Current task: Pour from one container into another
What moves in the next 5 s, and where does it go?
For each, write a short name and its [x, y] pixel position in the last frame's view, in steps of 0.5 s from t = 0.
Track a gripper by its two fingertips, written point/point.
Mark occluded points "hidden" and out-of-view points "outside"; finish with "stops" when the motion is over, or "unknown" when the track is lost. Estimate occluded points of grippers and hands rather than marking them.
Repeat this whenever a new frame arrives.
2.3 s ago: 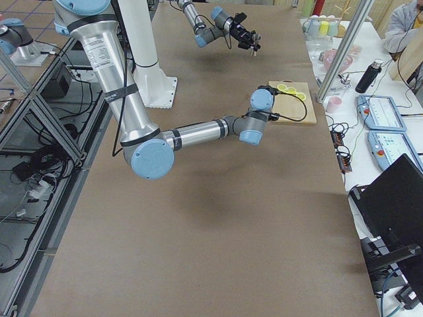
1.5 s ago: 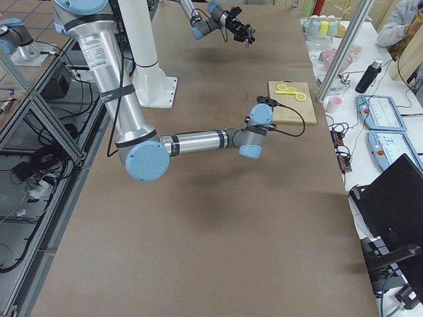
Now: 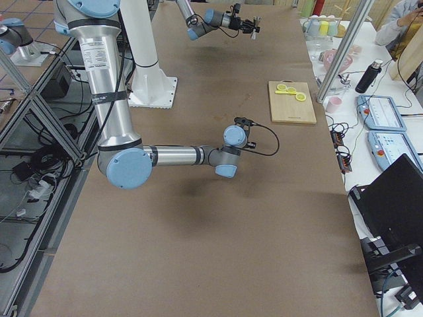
metal jigger: [255, 28] [247, 34] [240, 41] [234, 46] [232, 49] [231, 50] [230, 51] stops
robot's left gripper: [260, 30]/[260, 31] [255, 33]/[256, 34] [245, 40]/[246, 41] [237, 47]/[237, 49] [235, 49]/[236, 51] [234, 51]/[234, 53] stops
robot's right gripper: [239, 144]/[248, 146] [236, 145]/[245, 147] [233, 146]/[242, 147] [233, 147]/[242, 149] [234, 147]/[243, 149] [231, 146]/[246, 149] [230, 144]/[247, 148] [231, 138]/[247, 142] [234, 134]/[251, 139] [246, 132]/[264, 139] [257, 133]/[273, 143]

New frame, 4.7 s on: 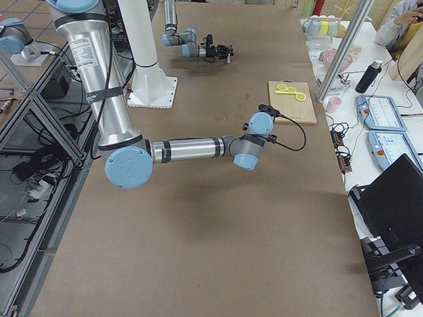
robot's left gripper: [233, 51]/[234, 54] [232, 50]/[233, 55] [228, 48]/[229, 56] [225, 47]/[225, 54] [224, 46]/[223, 53] [224, 38]/[223, 46] [225, 27]/[225, 34] [236, 20]/[238, 28] [258, 17]/[258, 28] [268, 24]/[266, 34] [255, 28]/[254, 35]
robot's right gripper: [251, 132]/[268, 139] [259, 135]/[274, 147] [267, 148]/[278, 164] [271, 167]/[280, 185] [268, 175]/[277, 192] [268, 183]/[275, 203] [246, 209]/[247, 232] [228, 211]/[226, 235] [235, 205]/[231, 229] stops

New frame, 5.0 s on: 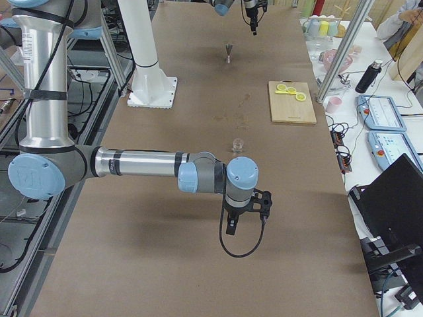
robot's left gripper: [256, 28]/[255, 35] [245, 22]/[244, 28] [238, 12]/[238, 17] [235, 3]/[233, 7] [233, 1]/[232, 5] stops

